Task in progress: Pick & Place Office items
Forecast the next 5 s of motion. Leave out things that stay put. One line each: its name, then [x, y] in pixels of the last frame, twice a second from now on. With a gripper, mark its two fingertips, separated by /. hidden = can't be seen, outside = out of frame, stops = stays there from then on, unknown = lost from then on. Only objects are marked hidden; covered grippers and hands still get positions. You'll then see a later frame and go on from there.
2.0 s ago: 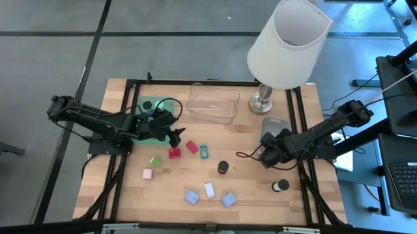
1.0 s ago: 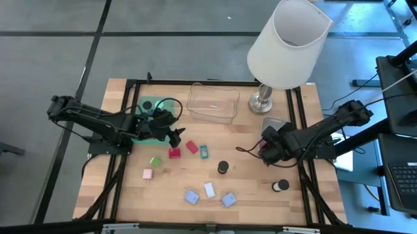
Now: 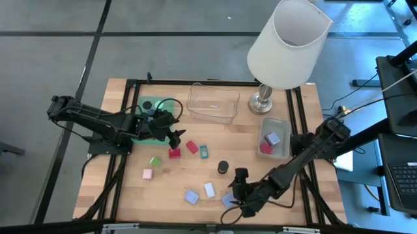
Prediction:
light blue charger plug: [229, 200] [228, 198] [228, 197] [227, 196] [237, 171] [246, 154] [256, 147] [266, 141] [276, 134] stops
robot's right gripper: [230, 201]/[228, 187] [229, 207]/[226, 194] [229, 206]/[225, 193] [226, 198]/[225, 188] [235, 177]/[235, 168] [250, 147]/[255, 139] [266, 138]/[273, 132] [272, 145]/[279, 140] [270, 148]/[276, 142] [268, 148]/[275, 140] [270, 146]/[276, 137]

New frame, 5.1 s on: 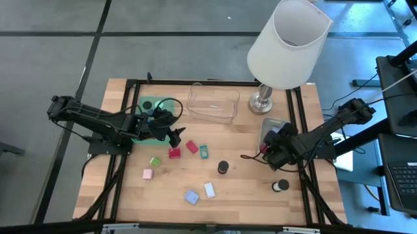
red charger plug: [175, 153] [175, 153] [175, 153] [175, 153] hidden hidden hidden hidden hidden hidden [209, 150]
robot's left gripper: [179, 119]/[185, 128] [182, 120]/[188, 129] [183, 124]/[188, 133] [185, 147]/[185, 158] [178, 149]/[177, 160] [178, 147]/[178, 157] [176, 146]/[176, 156] [174, 150]/[172, 160] [170, 150]/[168, 157] [181, 155]/[181, 160] [210, 144]/[210, 149]
robot's right gripper: [268, 145]/[275, 135] [249, 147]/[256, 138] [246, 147]/[253, 138] stops

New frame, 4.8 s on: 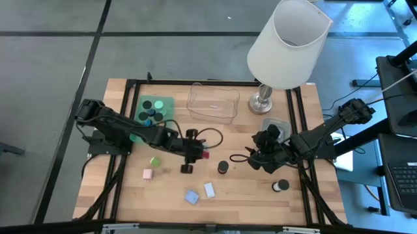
red charger plug: [204, 155] [216, 144] [220, 143] [220, 144] stops
robot's left gripper: [203, 152]/[202, 157] [216, 142]/[216, 146] [220, 140]/[220, 144] [218, 142]/[219, 147] [219, 142]/[219, 147] [220, 140]/[220, 147] [205, 134]/[206, 141] [185, 131]/[186, 136] [175, 129]/[178, 135] stops
robot's right gripper: [246, 147]/[252, 137] [246, 147]/[252, 137] [245, 147]/[252, 137] [246, 148]/[252, 137] [246, 148]/[252, 137] [246, 148]/[252, 137] [244, 143]/[251, 133] [230, 142]/[234, 131] [222, 145]/[225, 132] [218, 153]/[218, 140] [218, 152]/[219, 141]

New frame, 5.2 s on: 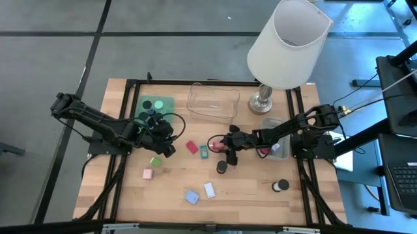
red charger plug: [218, 146] [227, 140] [248, 134] [266, 131] [269, 131] [271, 130] [270, 129] stops
green charger plug: [155, 161] [155, 161] [155, 161] [155, 161] [155, 161] [155, 161] hidden hidden hidden hidden [166, 159]
robot's left gripper: [174, 130]/[177, 135] [174, 130]/[177, 135] [174, 130]/[177, 135] [174, 127]/[177, 132] [174, 127]/[177, 132] [174, 127]/[177, 132] [172, 144]/[174, 151] [157, 156]/[156, 166] [157, 157]/[155, 165] [156, 157]/[154, 165] [168, 158]/[166, 164]
robot's right gripper: [219, 150]/[220, 143] [221, 148]/[222, 144] [253, 137]/[256, 134] [271, 133]/[275, 131] [273, 131]/[277, 129] [272, 135]/[277, 131] [268, 133]/[276, 127] [265, 134]/[274, 127] [265, 133]/[273, 127] stops

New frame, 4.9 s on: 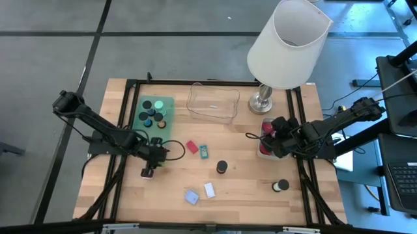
green charger plug: [160, 162] [189, 146] [205, 142] [210, 143] [212, 144] [213, 141] [213, 140] [212, 138] [234, 135] hidden hidden
robot's left gripper: [163, 159]/[161, 165] [190, 143]/[191, 149] [206, 138]/[207, 145] [210, 139]/[211, 146] [212, 140]/[212, 147] [212, 137]/[213, 144] [212, 136]/[213, 143] [212, 133]/[213, 142] [203, 122]/[206, 132] [201, 126]/[205, 135] [200, 128]/[203, 137]
robot's right gripper: [264, 133]/[273, 127] [242, 136]/[247, 125] [219, 149]/[222, 135] [213, 151]/[214, 137] [212, 149]/[212, 134] [211, 146]/[212, 133] [211, 143]/[212, 134] [212, 143]/[212, 135] [233, 138]/[235, 132] [269, 139]/[273, 134] [274, 137]/[279, 133]

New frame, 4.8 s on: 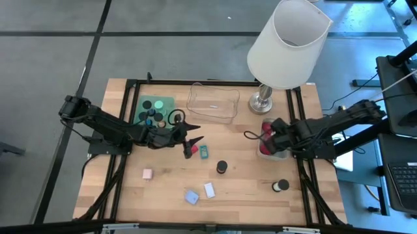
red eraser: [192, 147] [192, 147] [192, 147] [192, 147] [192, 147] [192, 147] [192, 147] [192, 147] [205, 127] [216, 99] [218, 98]
robot's left gripper: [201, 127]/[204, 136] [199, 132]/[202, 141] [199, 135]/[201, 144] [198, 137]/[200, 146] [194, 142]/[194, 151] [195, 147]/[191, 156] [194, 142]/[190, 150] [193, 145]/[191, 150] [205, 125]/[205, 131] [214, 98]/[216, 104] [217, 97]/[219, 102]
robot's right gripper: [274, 138]/[279, 134] [276, 136]/[281, 132] [276, 135]/[281, 131] [273, 135]/[282, 129] [261, 127]/[271, 120] [259, 127]/[268, 119] [258, 127]/[267, 119] [258, 127]/[267, 118] [258, 126]/[266, 117] [257, 123]/[265, 114] [257, 123]/[265, 114]

